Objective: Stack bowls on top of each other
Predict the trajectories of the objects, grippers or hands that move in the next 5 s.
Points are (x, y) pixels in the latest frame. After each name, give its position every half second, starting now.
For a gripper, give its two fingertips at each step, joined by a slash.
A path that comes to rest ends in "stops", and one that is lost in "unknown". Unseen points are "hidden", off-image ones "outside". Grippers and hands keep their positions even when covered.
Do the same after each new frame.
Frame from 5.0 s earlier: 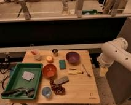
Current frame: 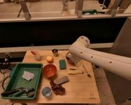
purple bowl: (73, 58) (73, 58) (73, 58) (73, 58) (72, 57) (72, 57) (72, 56) (71, 56) (71, 55) (71, 55) (70, 54)
robot's right gripper: (78, 67)/(67, 56) (75, 62)/(71, 57) (72, 60)/(71, 59) (75, 63)/(70, 56) (78, 65)/(71, 54) (79, 66)/(71, 55) (78, 66)/(71, 55) (77, 67)/(70, 57) (75, 66)/(68, 57) (74, 63)/(72, 60) (75, 59)/(74, 58)

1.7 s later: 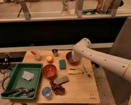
purple bowl: (73, 58) (72, 57) (72, 57) (72, 56) (71, 56) (71, 55) (71, 54) (70, 55) (67, 56) (65, 57) (63, 58)
robot's right gripper: (77, 64)/(70, 55) (79, 65)/(72, 54) (78, 66)/(71, 55) (78, 66)/(70, 56) (77, 67)/(70, 57) (76, 65)/(71, 58) (73, 61)/(72, 60) (74, 58)/(74, 57) (75, 58)/(74, 57) (74, 58)/(73, 57) (73, 59)/(72, 57)

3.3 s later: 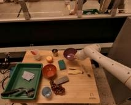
purple bowl: (70, 54) (68, 55) (66, 57) (64, 58) (62, 59) (60, 60) (58, 62) (55, 63) (53, 64) (51, 65) (48, 68)
robot's right gripper: (75, 59)/(74, 58) (74, 58)/(73, 57) (74, 58)/(73, 57) (73, 58)/(72, 57) (72, 59)/(71, 58) (70, 60)/(69, 59) (69, 61)/(68, 60) (66, 64)/(65, 63) (62, 65)/(61, 64) (60, 68)/(58, 67) (57, 71)/(55, 70)

